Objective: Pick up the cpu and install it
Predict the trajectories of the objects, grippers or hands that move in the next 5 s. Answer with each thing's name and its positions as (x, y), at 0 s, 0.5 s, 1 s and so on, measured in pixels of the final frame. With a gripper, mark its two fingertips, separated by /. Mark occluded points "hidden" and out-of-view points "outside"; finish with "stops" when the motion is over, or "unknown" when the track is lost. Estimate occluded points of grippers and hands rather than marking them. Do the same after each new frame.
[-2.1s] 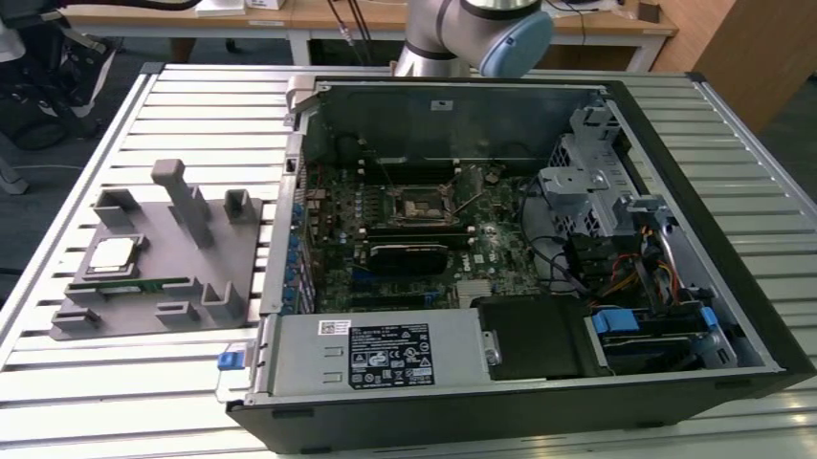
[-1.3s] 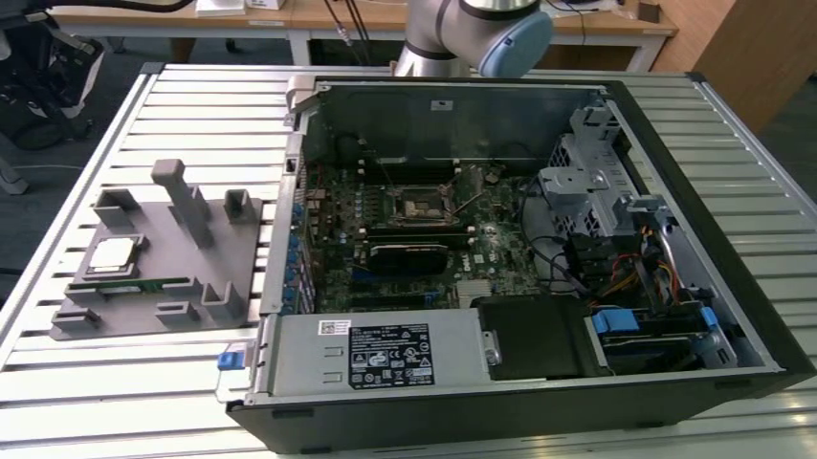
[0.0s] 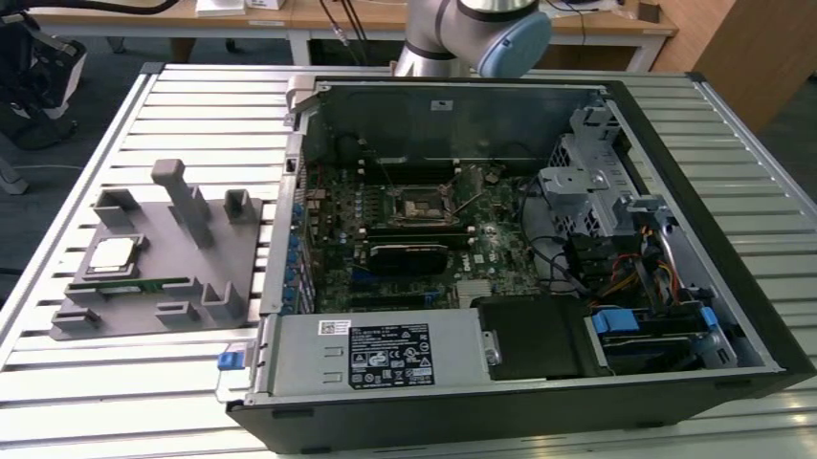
gripper: (72, 147)/(72, 147) (64, 147)/(63, 147) (56, 148)/(55, 148) (52, 149)/(51, 149) (52, 149)/(51, 149) (53, 149)/(52, 149) (50, 151)/(50, 151) (51, 157)/(51, 157) (54, 161)/(53, 161) stops

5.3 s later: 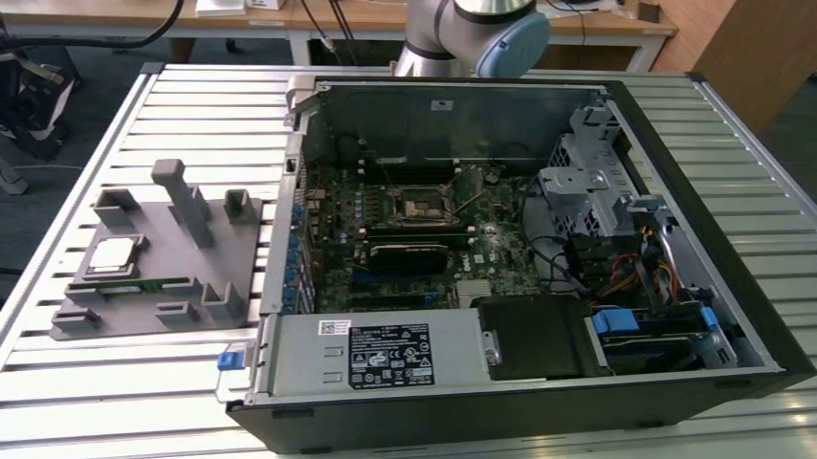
gripper: (58, 165)/(57, 165) (58, 166)/(58, 166) (59, 167)/(59, 166) (60, 168)/(59, 167) (61, 168)/(60, 168) (62, 169)/(61, 169) (63, 171)/(62, 171) (67, 174)/(62, 173) (80, 179)/(56, 178) (92, 183)/(50, 182) (96, 186)/(48, 186)

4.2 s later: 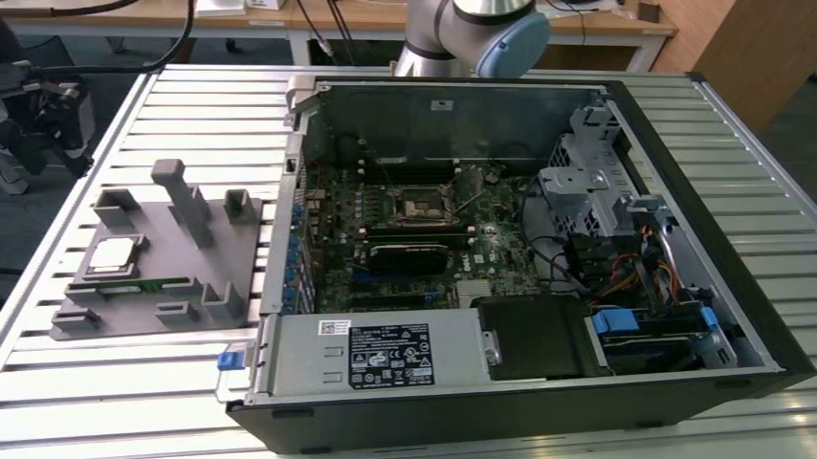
gripper: (85, 181)/(55, 180) (95, 184)/(47, 184) (97, 187)/(49, 187) (99, 189)/(50, 189) (103, 191)/(47, 192) (104, 196)/(49, 198) (106, 198)/(51, 199) (105, 202)/(50, 205) (105, 205)/(51, 208) stops

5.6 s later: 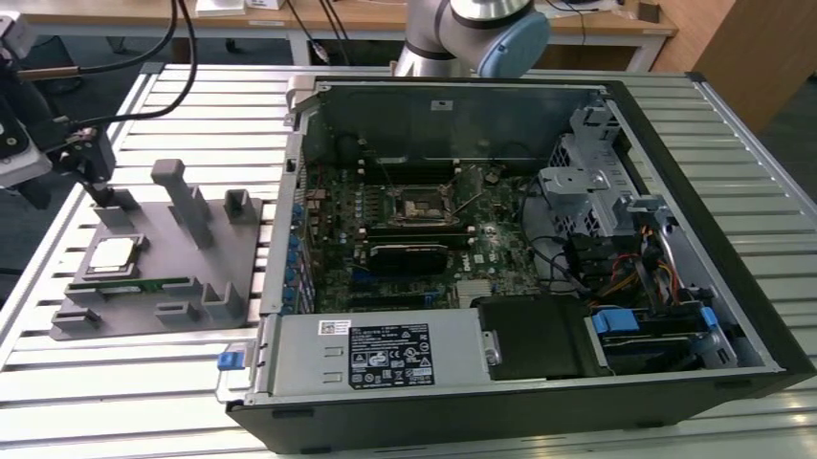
gripper: (109, 210)/(55, 213) (110, 211)/(56, 214) (111, 212)/(57, 216) (111, 213)/(58, 217) (113, 217)/(60, 221) (114, 223)/(61, 227) (116, 226)/(64, 230) (117, 227)/(65, 231) (118, 228)/(66, 232) (120, 231)/(69, 235) (123, 235)/(72, 239)

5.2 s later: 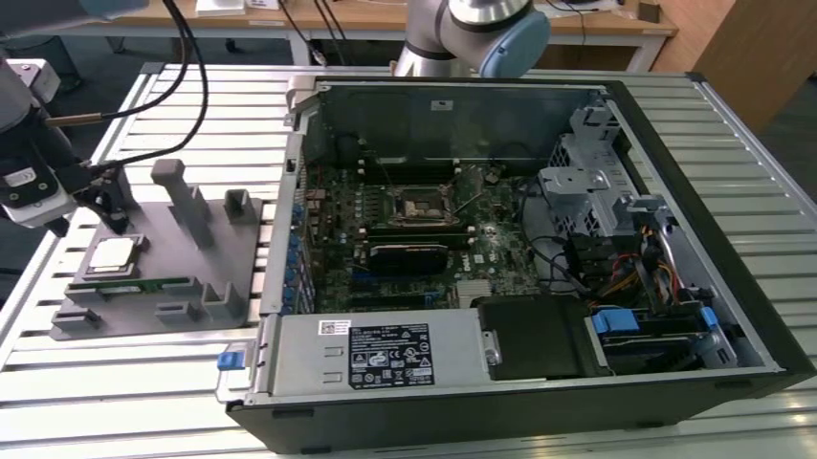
gripper: (124, 237)/(73, 240) (126, 241)/(76, 244) (128, 244)/(78, 247) (129, 247)/(80, 250) (130, 251)/(81, 255) (132, 253)/(84, 257) (134, 255)/(85, 259) (137, 256)/(84, 260) (139, 258)/(86, 262) stops

